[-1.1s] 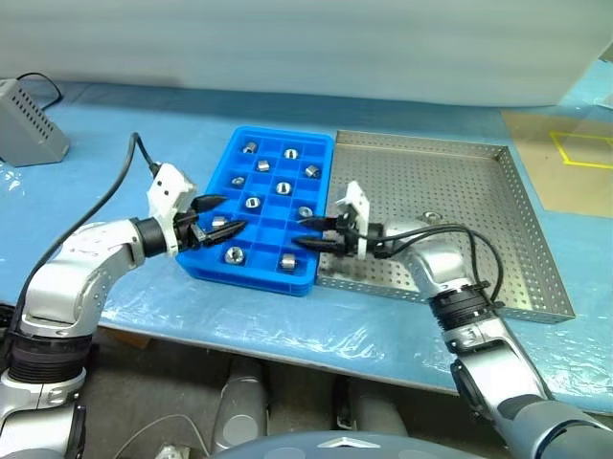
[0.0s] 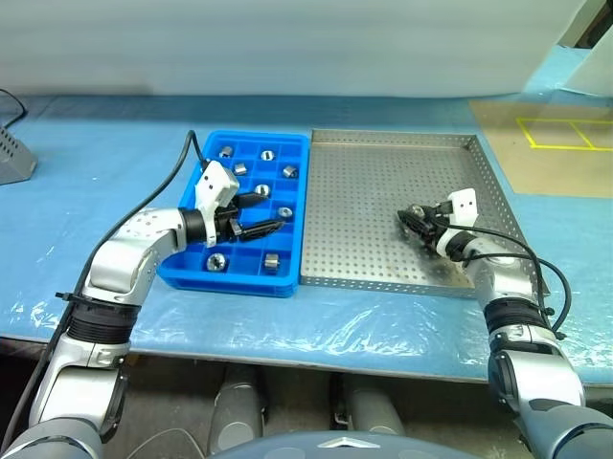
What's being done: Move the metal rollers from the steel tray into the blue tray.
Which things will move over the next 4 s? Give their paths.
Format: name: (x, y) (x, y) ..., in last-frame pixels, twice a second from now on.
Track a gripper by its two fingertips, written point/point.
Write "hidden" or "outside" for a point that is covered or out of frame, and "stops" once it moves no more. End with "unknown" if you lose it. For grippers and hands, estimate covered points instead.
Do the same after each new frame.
metal roller: (415, 212) (370, 208) (306, 202) (266, 224) (265, 229) (267, 232) hidden hidden hidden
left gripper: (284, 223)/(269, 197) (270, 223)/(252, 199) (237, 223)/(217, 199) (225, 242)/(205, 217) (232, 240)/(211, 215) (248, 241)/(227, 215) (269, 231)/(250, 207) (285, 222)/(267, 200) (286, 220)/(266, 198)
right gripper: (397, 212)/(415, 206) (354, 211)/(371, 201) (291, 210)/(302, 195) (254, 236)/(258, 218) (252, 234)/(257, 213) (281, 219)/(291, 200) (324, 217)/(340, 201) (361, 217)/(381, 204) (361, 219)/(381, 206)

